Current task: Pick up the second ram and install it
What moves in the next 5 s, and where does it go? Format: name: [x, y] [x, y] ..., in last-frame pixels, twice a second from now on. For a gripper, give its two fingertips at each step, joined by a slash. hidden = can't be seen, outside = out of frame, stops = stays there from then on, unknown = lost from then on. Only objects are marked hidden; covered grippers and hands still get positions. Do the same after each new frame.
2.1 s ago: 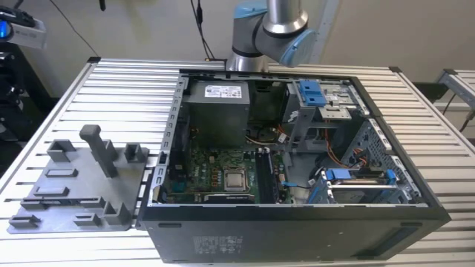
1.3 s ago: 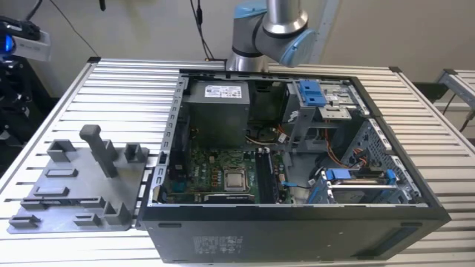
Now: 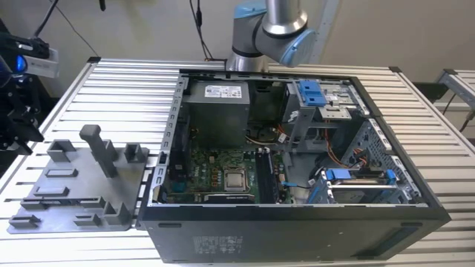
gripper: [33, 144]/[24, 158] [36, 148]/[27, 161] [39, 151]/[30, 164] [42, 155]/[33, 168] [44, 158]/[36, 171] [47, 161]/[39, 174] [49, 164]/[41, 177] [51, 167]/[43, 180] [52, 171]/[44, 183] [53, 174]/[46, 187] [54, 179]/[46, 192]

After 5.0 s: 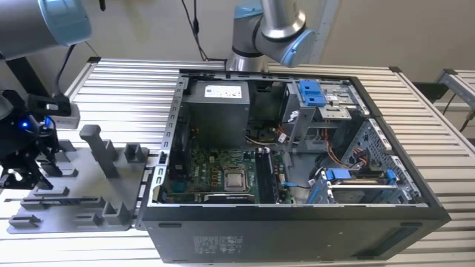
gripper: [54, 179]/[46, 192] [54, 185]/[46, 198] [54, 191]/[47, 204] [56, 194]/[49, 208] [57, 196]/[50, 210] [59, 198]/[52, 211] [59, 198]/[52, 211] [58, 200]/[53, 210] [56, 203]/[55, 206] stops

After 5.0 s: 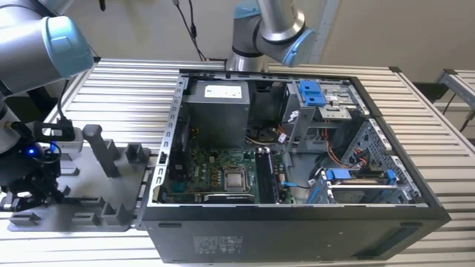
RAM stick: [62, 201] [60, 199] [57, 196] [55, 195] [54, 193] [52, 191] [51, 189] [48, 186] [45, 183] [43, 180] [40, 177]
gripper: [56, 204]/[55, 206] [54, 202]/[53, 204] [51, 199]/[50, 201] [49, 198]/[48, 200] [48, 196]/[46, 198] [46, 194]/[45, 197] [44, 192]/[43, 195] [42, 190]/[41, 192] [39, 187]/[38, 189] [36, 184]/[35, 186] [31, 180]/[30, 182]

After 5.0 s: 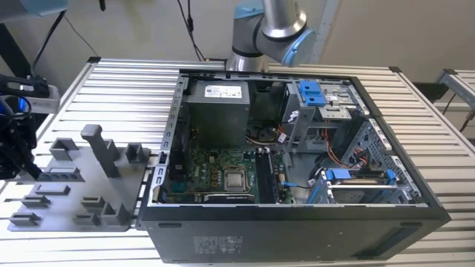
RAM stick: [40, 177] [38, 174] [36, 172] [33, 168] [29, 164] [25, 159] [21, 153] [17, 148] [11, 142] [4, 133] [0, 124]
gripper: [31, 180]/[30, 182] [29, 178]/[28, 180] [27, 175]/[25, 177] [23, 172]/[22, 174] [19, 167]/[17, 169] [14, 162]/[12, 164] [8, 157]/[7, 159] [3, 151]/[1, 154] outside outside outside

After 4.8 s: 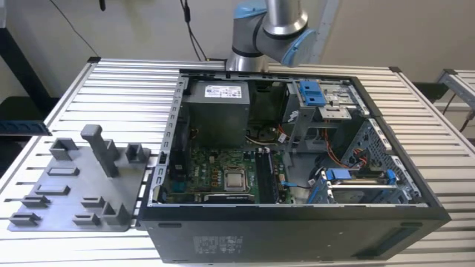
RAM stick: [0, 128] [0, 119] [0, 114] [0, 113] [1, 113] [2, 113] [10, 113] [20, 113] [30, 113] [41, 113] [52, 113]
gripper: outside outside outside outside outside outside outside outside [12, 115]/[10, 118] [26, 115]/[24, 117] [40, 115]/[38, 117]

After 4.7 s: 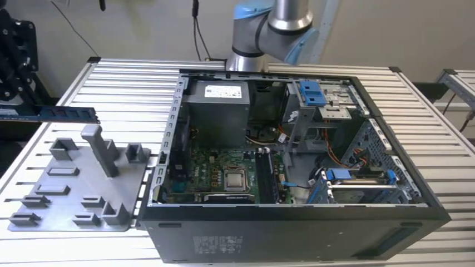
RAM stick: [45, 113] [57, 113] [69, 114] [83, 114] [98, 114] [115, 114] [132, 114] [148, 114] [165, 114] [181, 114] [197, 114]
gripper: [32, 115]/[30, 117] [45, 115]/[44, 117] [59, 115]/[57, 117] [74, 114]/[73, 117] [91, 114]/[89, 117] [108, 114]/[107, 116] [126, 114]/[125, 116] [143, 114]/[143, 116] [160, 114]/[160, 116] [177, 113]/[177, 116] [192, 113]/[192, 115]

